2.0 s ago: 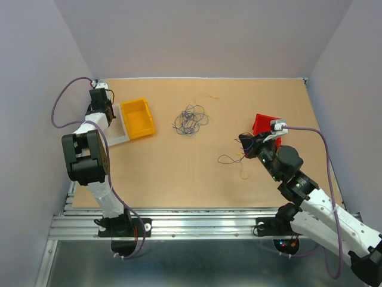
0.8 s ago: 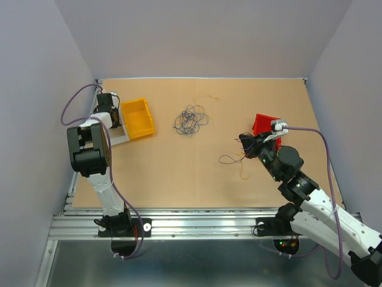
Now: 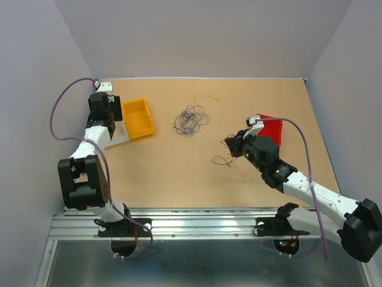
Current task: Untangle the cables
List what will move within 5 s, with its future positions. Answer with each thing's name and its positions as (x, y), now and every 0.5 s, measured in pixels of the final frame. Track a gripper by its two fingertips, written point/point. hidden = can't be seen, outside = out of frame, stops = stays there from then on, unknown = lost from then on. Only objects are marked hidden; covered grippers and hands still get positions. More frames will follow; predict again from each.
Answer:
black cable: (226, 152) (225, 152) (225, 151) (224, 150) (221, 151) (214, 149) (210, 147) (201, 147) (190, 150) (181, 157) (179, 157)
thin yellow cable: (236, 161) (235, 161) (236, 161) (235, 161) (232, 161) (225, 159) (220, 156) (212, 154) (201, 154) (189, 161) (189, 161)
robot's left gripper: (100, 114)/(115, 113) (103, 114)/(113, 114) (106, 116)/(106, 116) (111, 124)/(111, 124) (99, 118)/(118, 117) (123, 105)/(144, 112) (184, 117)/(193, 134) (193, 125)/(193, 125) (176, 116)/(176, 116) (178, 116)/(178, 116) (164, 110)/(164, 110)
robot's right gripper: (225, 138)/(225, 138) (224, 137)/(224, 137) (225, 135)/(225, 135) (225, 135)/(225, 135) (218, 138)/(218, 138) (202, 135)/(202, 135) (196, 135)/(196, 135) (194, 136)/(194, 136) (193, 133)/(206, 126) (190, 141)/(201, 136) (188, 138)/(194, 134)

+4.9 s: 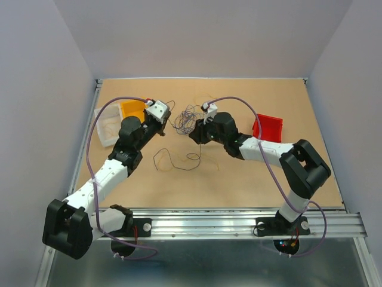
robot's left gripper: (170, 112)/(170, 112) (164, 111)/(164, 111) (189, 128)/(189, 128) (186, 125)/(186, 125) (170, 111)/(170, 111) (181, 123)/(183, 125) (189, 132)/(192, 141) (171, 117)/(177, 125) (188, 129)/(191, 144) (196, 138)/(199, 152) (199, 141)/(202, 152)
robot's right gripper: (188, 136)/(192, 133) (191, 140)/(191, 140) (191, 137)/(191, 137) (189, 141)/(199, 133) (192, 140)/(195, 139) (189, 143)/(189, 143) (192, 137)/(192, 137) (194, 137)/(194, 137) stops

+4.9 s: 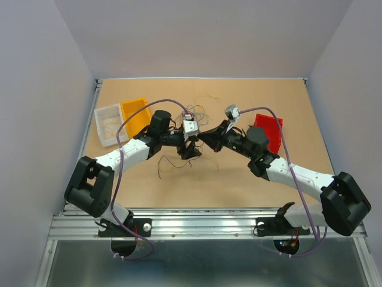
black cable: (181, 157) (181, 154) (166, 135) (155, 119) (148, 111) (143, 106) (137, 102) (137, 108) (143, 113) (142, 116) (140, 117)
thin yellow cable: (189, 161) (189, 161) (190, 161) (189, 158) (191, 156) (193, 155) (196, 153) (197, 153) stops
robot's left gripper: (199, 141)/(202, 154) (200, 143)/(200, 143) (174, 116)/(174, 116) (153, 102)/(153, 102) (152, 100)/(152, 100) (136, 86)/(136, 86) (126, 81)/(126, 81) (122, 89)/(122, 89) (142, 104)/(142, 104) (132, 113)/(132, 113) (128, 117)/(135, 118)
robot's right gripper: (196, 136)/(196, 136) (196, 138)/(200, 134) (197, 137)/(209, 129) (184, 138)/(194, 130) (175, 139)/(184, 135) (184, 136)/(184, 136) (187, 135)/(187, 135) (188, 132)/(188, 132) (190, 134)/(190, 134) stops

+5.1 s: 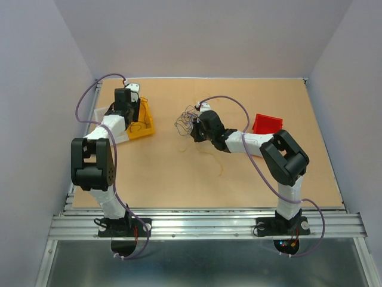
black cable: (140, 117) (139, 117) (140, 117) (142, 117) (145, 117) (146, 117) stops
yellow bin: (137, 118) (138, 118) (140, 117) (141, 117) (143, 116) (144, 116) stops
white bin: (112, 125) (112, 125) (113, 124) (115, 124) (117, 124) stops
robot's left gripper: (125, 114)/(134, 116) (123, 114)/(132, 115) (126, 117)/(142, 121) (125, 119)/(139, 122) (130, 124)/(142, 126) (132, 126)/(144, 129) (132, 128)/(145, 131) (132, 122)/(144, 125) (134, 122)/(141, 123) (133, 122)/(137, 123) (135, 117)/(135, 117)
robot's right gripper: (192, 133)/(192, 133) (191, 133)/(191, 133) (188, 135)/(190, 134) (178, 134)/(184, 130) (161, 121)/(168, 109) (151, 113)/(157, 101) (147, 105)/(148, 101) (148, 105)/(150, 102) (165, 111)/(167, 109) (174, 114)/(176, 112) (175, 113)/(176, 112)

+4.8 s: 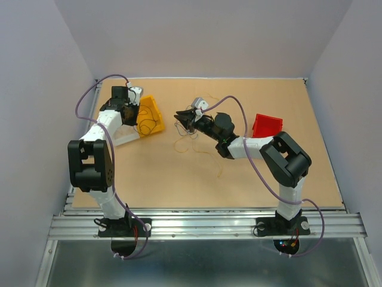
thin yellow cable: (198, 153) (198, 153) (198, 153) (198, 153) (198, 153) (198, 153) (199, 154) (194, 153) (191, 153) (189, 152) (187, 153)
robot's left gripper: (135, 122)/(135, 122) (137, 105)/(137, 105) (145, 117)/(145, 117) (133, 111)/(147, 114) (137, 106)/(154, 111) (141, 103)/(158, 111) (160, 113)/(173, 127) (169, 120)/(178, 136) (179, 129)/(184, 148) (185, 137)/(188, 151) (186, 143)/(187, 148)
robot's right gripper: (174, 114)/(176, 112) (177, 115)/(178, 114) (184, 116)/(185, 115) (187, 117)/(194, 114) (191, 141)/(198, 137) (189, 147)/(189, 147) (181, 142)/(181, 142) (179, 143)/(179, 143) (180, 144)/(180, 144) (179, 143)/(179, 143) (178, 141)/(178, 141)

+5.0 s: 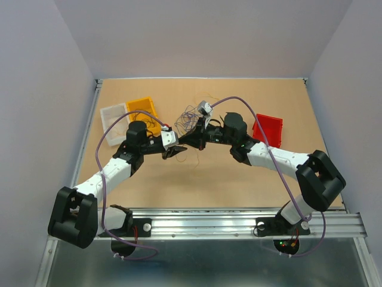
thin yellow cable: (187, 153) (184, 150) (164, 141) (128, 128) (119, 125) (117, 124) (119, 125) stops
robot's left gripper: (186, 143)/(187, 148) (187, 144)/(187, 144) (168, 119)/(168, 119) (122, 107)/(122, 107) (96, 105)/(96, 105) (111, 114)/(111, 114) (118, 129)/(118, 129) (109, 123)/(121, 124) (109, 114)/(123, 116) (116, 106)/(133, 111) (147, 104)/(162, 112)
robot's right gripper: (178, 141)/(178, 141) (178, 141)/(178, 141) (182, 141)/(189, 133) (188, 132)/(199, 125) (190, 132)/(201, 125) (194, 130)/(205, 124) (197, 130)/(209, 124) (192, 135)/(204, 130) (190, 129)/(199, 126) (199, 104)/(208, 103) (200, 96)/(212, 96)

